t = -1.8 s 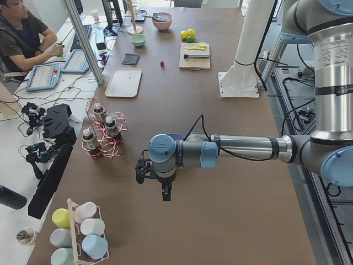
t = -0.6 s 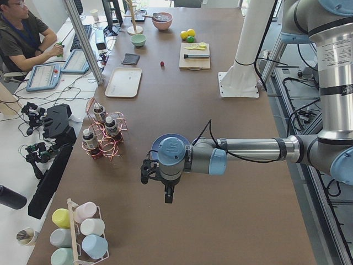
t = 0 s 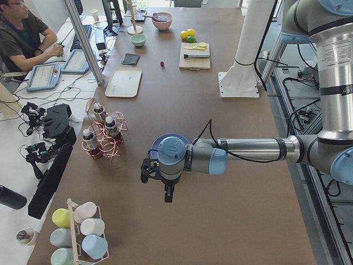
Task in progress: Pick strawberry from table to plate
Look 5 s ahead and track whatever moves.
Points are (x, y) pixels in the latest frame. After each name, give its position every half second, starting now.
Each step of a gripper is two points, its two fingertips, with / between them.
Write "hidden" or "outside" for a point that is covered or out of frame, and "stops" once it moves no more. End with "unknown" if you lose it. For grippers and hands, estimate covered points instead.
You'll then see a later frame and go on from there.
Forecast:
robot's left gripper: (168, 198)/(171, 177) (169, 198)/(171, 177) (169, 199)/(171, 178) (170, 199)/(171, 179) (169, 199)/(171, 178) (167, 190)/(170, 171) (167, 186)/(169, 169) (165, 182)/(167, 166) (164, 176)/(166, 161) (165, 174)/(166, 162) (165, 170)/(166, 166)
robot's right gripper: (176, 2)/outside (176, 2)/outside (176, 2)/outside (176, 3)/outside (176, 3)/outside (176, 5)/(174, 1) (176, 7)/(173, 4) stops

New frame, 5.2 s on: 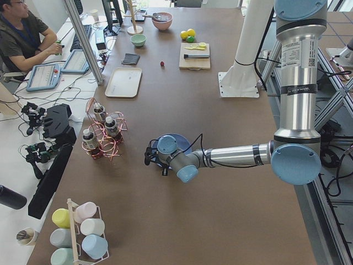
blue plate: (172, 151) (168, 134) (165, 118) (166, 100) (172, 86) (181, 83) stops
robot's left gripper: (165, 166)/(165, 165) (165, 146)/(165, 145) (166, 122)/(165, 122) (167, 105)/(167, 105) (178, 98)/(177, 97) (184, 94)/(184, 94) (185, 93)/(185, 93) (185, 93)/(185, 92) (186, 95)/(184, 89) (179, 99)/(176, 88) (170, 108)/(169, 96)
robot's right gripper: (176, 7)/(173, 5) (173, 10)/(170, 8) (168, 23)/(167, 20) (165, 36)/(164, 33) (165, 49)/(165, 45) (163, 58)/(163, 53) (163, 64)/(163, 59) (162, 67)/(162, 62) (161, 67)/(161, 65) (162, 68)/(163, 66) (173, 78)/(173, 76)

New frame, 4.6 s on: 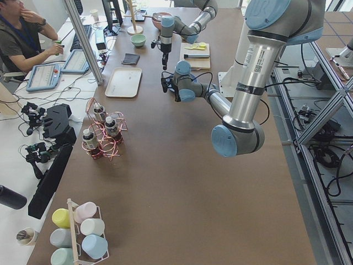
red strawberry: (165, 68) hidden hidden hidden hidden (181, 82) stops
robot's left gripper: (177, 101)/(174, 89) (170, 109)/(168, 97) (169, 111)/(167, 99) (169, 111)/(167, 99) (168, 111)/(166, 99) (165, 127)/(165, 113) (165, 154)/(169, 137) (167, 175)/(171, 157) (161, 190)/(167, 172) (155, 191)/(161, 172) (152, 188)/(159, 170)
robot's right gripper: (164, 70)/(165, 68) (175, 80)/(176, 78) (180, 85)/(181, 83) (181, 85)/(181, 82) (177, 74)/(179, 68) (168, 46)/(169, 41) (167, 23)/(166, 18) (170, 11)/(168, 7) (173, 9)/(171, 5) stops

